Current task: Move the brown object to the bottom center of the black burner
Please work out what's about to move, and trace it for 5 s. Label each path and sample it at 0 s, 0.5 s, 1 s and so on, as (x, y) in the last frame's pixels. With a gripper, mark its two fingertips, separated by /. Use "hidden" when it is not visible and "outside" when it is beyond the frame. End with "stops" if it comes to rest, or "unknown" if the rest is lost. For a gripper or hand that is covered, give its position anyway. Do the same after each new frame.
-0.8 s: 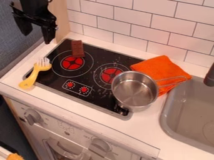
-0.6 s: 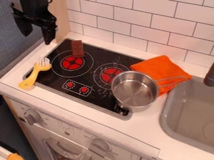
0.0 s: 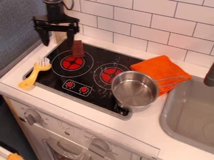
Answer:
brown chocolate bar: (78, 49) (78, 49) (78, 49) (78, 49) (77, 49) (77, 47) (76, 43) (73, 47) (72, 58) (73, 75) (72, 81)
black robot gripper: (46, 46)/(70, 47) (65, 45)/(86, 44) (67, 46)/(86, 45) (68, 48)/(86, 47) (69, 48)/(85, 47) (68, 46)/(84, 45) (67, 43)/(83, 41) (63, 48)/(80, 45) (61, 60)/(78, 54) (62, 78)/(77, 69) (62, 86)/(76, 76)

